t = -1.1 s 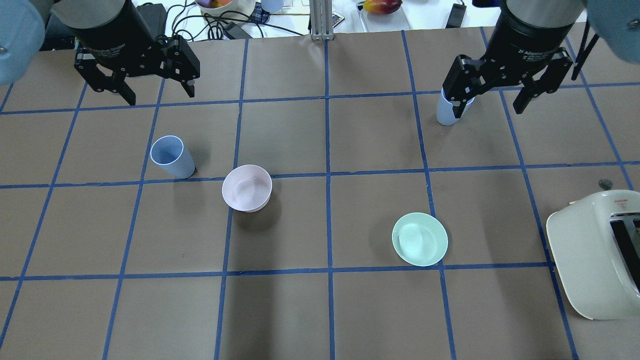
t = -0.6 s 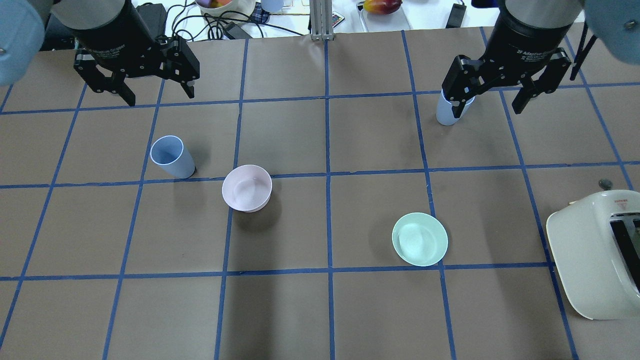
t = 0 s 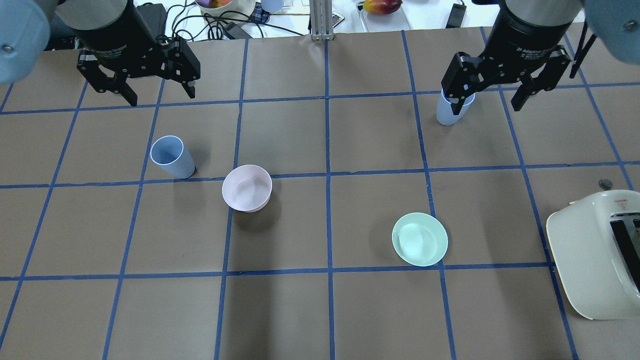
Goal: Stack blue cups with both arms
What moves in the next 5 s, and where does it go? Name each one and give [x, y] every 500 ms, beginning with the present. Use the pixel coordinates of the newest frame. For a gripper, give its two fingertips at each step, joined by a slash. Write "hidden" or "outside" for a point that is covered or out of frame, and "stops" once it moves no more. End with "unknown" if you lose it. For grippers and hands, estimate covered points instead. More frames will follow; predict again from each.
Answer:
blue cup: [173, 157] [173, 157] [173, 157] [173, 157] [174, 154] [183, 135] [225, 121] [265, 111] [304, 102] [319, 105] [322, 108]
robot's left gripper: [139, 102]/[191, 95] [163, 124]/[207, 120] [166, 142]/[204, 142] [175, 151]/[201, 152] [185, 150]/[189, 150] [188, 124]/[190, 124] [243, 113]/[245, 112] [288, 95]/[289, 95] [320, 81]/[321, 80] [330, 93]/[332, 92] [334, 96]/[335, 95]
robot's right gripper: [456, 110]/[511, 107] [456, 111]/[511, 108] [455, 108]/[509, 105] [455, 108]/[509, 105] [453, 110]/[506, 107] [442, 81]/[487, 78] [460, 74]/[500, 68] [459, 79]/[495, 73] [457, 90]/[491, 85] [464, 101]/[481, 99] [472, 102]/[474, 102]

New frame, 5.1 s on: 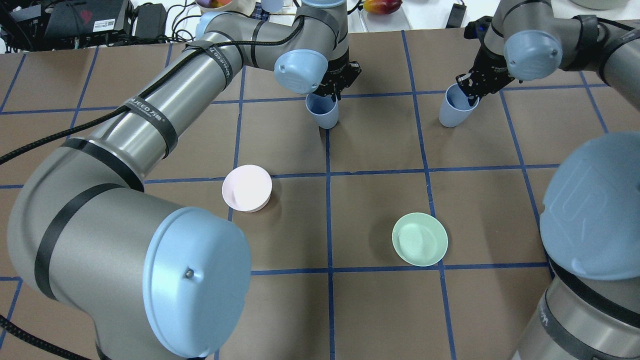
blue cup: [457, 105] [450, 82] [410, 74] [371, 78] [332, 82] [328, 82] [328, 79] [328, 78] [330, 85] [332, 92] [332, 93]
robot's left gripper: [333, 96]/[336, 95] [311, 89]/[337, 78] [227, 86]/[273, 81] [155, 103]/[209, 103] [161, 107]/[212, 105] [165, 111]/[215, 106] [163, 113]/[213, 107] stops
robot's right gripper: [473, 100]/[475, 100] [467, 80]/[469, 80] [419, 68]/[421, 68] [366, 75]/[368, 75] [345, 85]/[347, 85] [346, 83]/[348, 84] [345, 78]/[347, 78] [344, 79]/[347, 80] [331, 72]/[362, 78] [353, 52]/[394, 58] [407, 62]/[453, 63]

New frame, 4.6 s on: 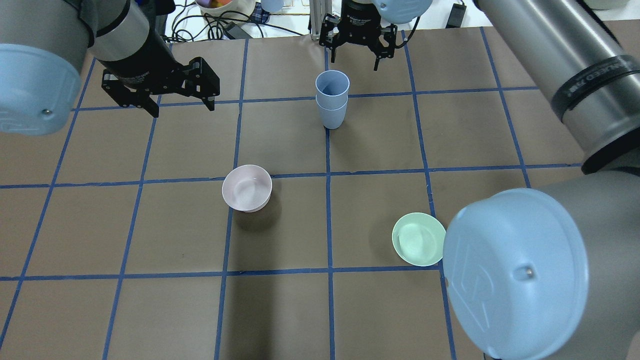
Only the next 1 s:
robot's right gripper: [360, 51]/[401, 56] [410, 66]/[457, 67] [430, 99]/[482, 99]

